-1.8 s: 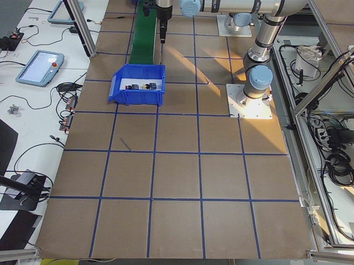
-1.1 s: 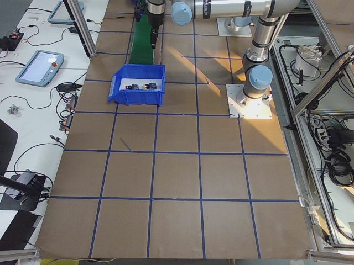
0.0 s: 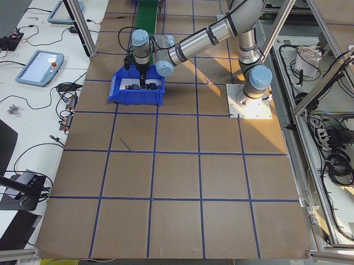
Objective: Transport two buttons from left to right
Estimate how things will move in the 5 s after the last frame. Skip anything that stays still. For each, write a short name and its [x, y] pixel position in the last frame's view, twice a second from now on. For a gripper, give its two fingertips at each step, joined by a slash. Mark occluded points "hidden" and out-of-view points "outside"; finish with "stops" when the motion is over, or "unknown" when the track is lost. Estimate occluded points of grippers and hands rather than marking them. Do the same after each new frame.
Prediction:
yellow-capped push button: [150, 86] [150, 86] [147, 78] [144, 68] [140, 58] [140, 55] [141, 57] [142, 57] [142, 56] hidden hidden
robot's left gripper: [144, 88]/[145, 78] [148, 93]/[149, 84] [148, 92]/[148, 88] [143, 78]/[143, 74] [138, 58]/[139, 54] [135, 59]/[135, 56] [139, 62]/[140, 58] [139, 60]/[139, 51] [135, 66]/[135, 54] [132, 81]/[133, 70] [130, 92]/[131, 82]

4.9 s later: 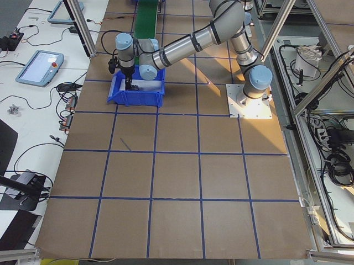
red-capped push button: [132, 88] [132, 88] [133, 81] [136, 71] [138, 61] [140, 57] [141, 58] stops
robot's left gripper: [130, 91]/[131, 80] [132, 94]/[132, 84] [133, 89]/[133, 85] [139, 67]/[139, 62] [140, 58]/[140, 54] [142, 62]/[142, 58] [143, 64]/[144, 59] [142, 65]/[144, 61] [143, 66]/[144, 62] [141, 66]/[144, 59] [149, 52]/[152, 42]

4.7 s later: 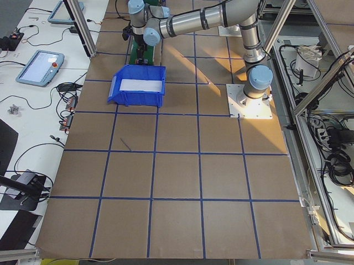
yellow-capped push button: hidden hidden hidden [144, 39] [144, 38] [144, 36] [144, 35] [144, 34] [144, 33] stops
red-capped push button: [142, 61] [142, 60] [142, 59] [142, 58] [142, 57] [142, 55] [142, 54] [143, 53] [143, 52] stops
robot's left gripper: [142, 62]/[145, 52] [157, 47]/[160, 37] [169, 47]/[171, 36] stops

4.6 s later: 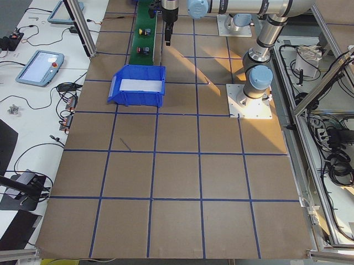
yellow-capped push button: [145, 32] [145, 31] [145, 30] [145, 28] [145, 27] [145, 26] [145, 25] [145, 24] [146, 23] stops
red-capped push button: [143, 50] [143, 49] [143, 48] [143, 47] [143, 45] [143, 44] [144, 43] [144, 41] [144, 40] stops

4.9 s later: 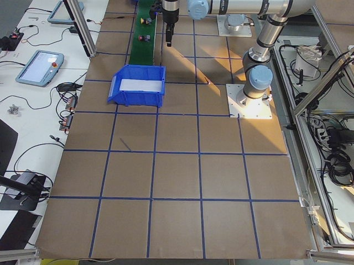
yellow-capped push button: [146, 21] [146, 20] [146, 19] [147, 18] [147, 17] [147, 16] [147, 14] [146, 12] [146, 10] [146, 8] hidden
red-capped push button: [144, 38] [145, 37] [145, 36] [145, 34] [145, 33] [145, 32] [145, 31] [145, 30] [145, 29] stops
robot's right gripper: outside [150, 3]/outside [149, 6]/outside [146, 5]/outside [147, 6]/outside [146, 9]/[147, 2] [147, 10]/[147, 3] [147, 14]/[148, 7] [148, 15]/[148, 10] [147, 10]/[147, 7] outside

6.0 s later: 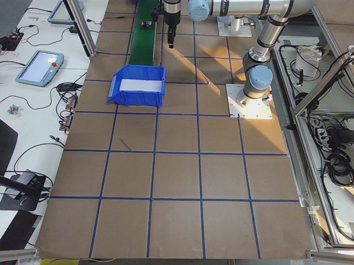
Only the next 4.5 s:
red-capped push button: [146, 24] [146, 23] [146, 22] [146, 21] [147, 20] [147, 19] [147, 18] stops
robot's right gripper: outside outside outside outside outside outside outside [141, 1]/outside [144, 13]/[145, 6] [146, 17]/[147, 11]

